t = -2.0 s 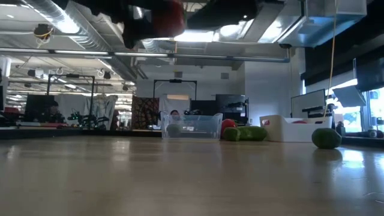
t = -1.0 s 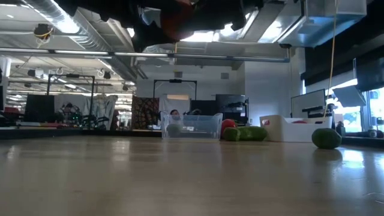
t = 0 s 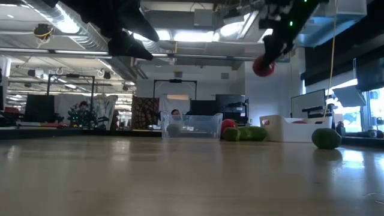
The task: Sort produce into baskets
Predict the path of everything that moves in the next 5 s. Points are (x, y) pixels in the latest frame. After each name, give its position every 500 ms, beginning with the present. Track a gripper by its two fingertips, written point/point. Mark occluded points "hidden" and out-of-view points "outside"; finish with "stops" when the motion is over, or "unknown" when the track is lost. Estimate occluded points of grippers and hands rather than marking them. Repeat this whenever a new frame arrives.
red pomegranate: (263, 66) (285, 106) (290, 115) (294, 122) (290, 125) stops
robot's right gripper: (262, 67)/(267, 65) (281, 105)/(290, 104) (285, 120)/(293, 118) (285, 120)/(297, 115) (257, 94)/(269, 96) (235, 102)/(243, 104) (228, 115)/(237, 114) (224, 120)/(233, 117) (222, 123)/(230, 120) (223, 130)/(230, 127) (225, 128)/(230, 126)

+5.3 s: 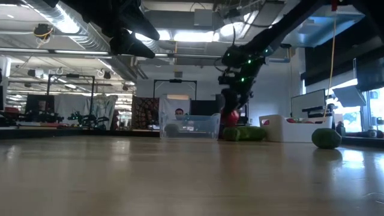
red tomato: (230, 117) (245, 92) (271, 94) (292, 104) (294, 117) (296, 121) (296, 125) stops
robot's right gripper: (226, 115)/(231, 114) (243, 91)/(247, 91) (266, 92)/(273, 92) (288, 103)/(296, 101) (287, 115)/(295, 113) (288, 122)/(299, 118) (283, 103)/(296, 101) (260, 85)/(265, 89) (251, 103)/(252, 101) (250, 121)/(249, 116) (252, 134)/(250, 126)

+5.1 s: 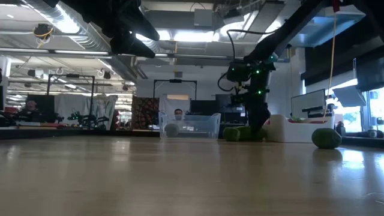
green cucumber: (250, 133) (246, 128) (243, 122) (240, 117) (243, 78) (280, 55) (337, 29) hidden hidden hidden hidden
robot's left gripper: (154, 55)/(159, 40) (154, 55)/(159, 40) (154, 55)/(159, 40) (153, 50)/(155, 35) (150, 39)/(149, 23) (149, 40)/(149, 24) (150, 39)/(150, 24) (150, 39)/(151, 22) (151, 37)/(152, 19) (151, 39)/(153, 22) (151, 40)/(153, 22)
robot's right gripper: (252, 133)/(250, 126) (252, 138)/(251, 134) (252, 137)/(251, 134) (247, 121)/(246, 118) (246, 80)/(246, 79) (281, 59)/(278, 62) (356, 39)/(347, 48) outside outside outside outside

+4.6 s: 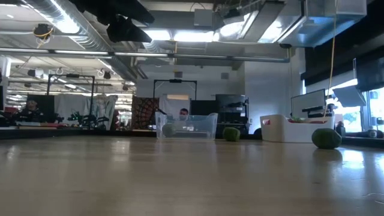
dark green lime: (326, 139) (326, 139) (326, 139) (326, 139) (326, 139) (326, 139) (307, 128) (279, 114) (225, 92) (209, 92) (201, 111)
robot's left gripper: (151, 39)/(153, 23) (151, 40)/(153, 22) (151, 39)/(154, 20) (152, 39)/(153, 21) (151, 39)/(152, 22) (151, 39)/(152, 22) (152, 38)/(152, 21) (152, 38)/(153, 21) (154, 46)/(155, 32) (157, 47)/(161, 35) (157, 49)/(161, 38)
robot's right gripper: outside outside outside outside (340, 100)/(341, 93) (324, 132)/(326, 126) (321, 140)/(322, 138) (276, 112)/(277, 111) (221, 90)/(223, 89) (206, 90)/(209, 90) (199, 106)/(203, 105)

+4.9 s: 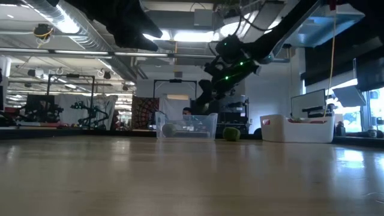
dark green lime: (201, 107) (201, 128) (199, 130) stops
light green lime: (232, 134) (232, 134) (232, 134) (232, 134) (232, 134) (231, 131) (228, 125) (215, 103) (206, 98) (203, 119) (203, 130)
robot's left gripper: (157, 48)/(161, 37) (157, 49)/(161, 38) (157, 49)/(161, 39) (156, 50)/(160, 40) (156, 50)/(160, 40) (156, 50)/(160, 40) (156, 50)/(160, 40) (156, 50)/(160, 40) (156, 50)/(160, 40) (156, 50)/(160, 40) (149, 50)/(148, 39)
robot's right gripper: (199, 103)/(202, 103) (199, 107)/(206, 106) (213, 96)/(220, 95) (229, 104)/(235, 104) (228, 127)/(235, 125) (232, 133)/(237, 130) (234, 119)/(236, 118) (219, 89)/(221, 90) (208, 98)/(210, 98) (206, 105)/(210, 106) (201, 88)/(206, 91)

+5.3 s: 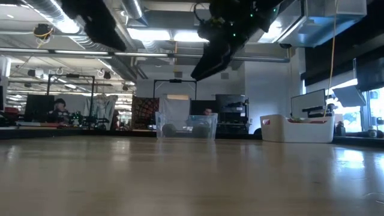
green cucumber: hidden hidden hidden hidden hidden hidden hidden (56, 22) (115, 12) (144, 6) (151, 5)
robot's left gripper: (126, 49)/(117, 29) (81, 39)/outside outside outside outside outside outside (73, 48)/(65, 42) (122, 21)/(119, 11) (154, 9)/outside (162, 4)/outside
robot's right gripper: (194, 76)/(197, 80) (193, 67)/(192, 73) (196, 56)/(194, 66) (190, 48)/(192, 60) (189, 51)/(192, 63) (189, 61)/(191, 71) (188, 60)/(192, 70) (182, 63)/(184, 75) outside/(158, 18) outside outside

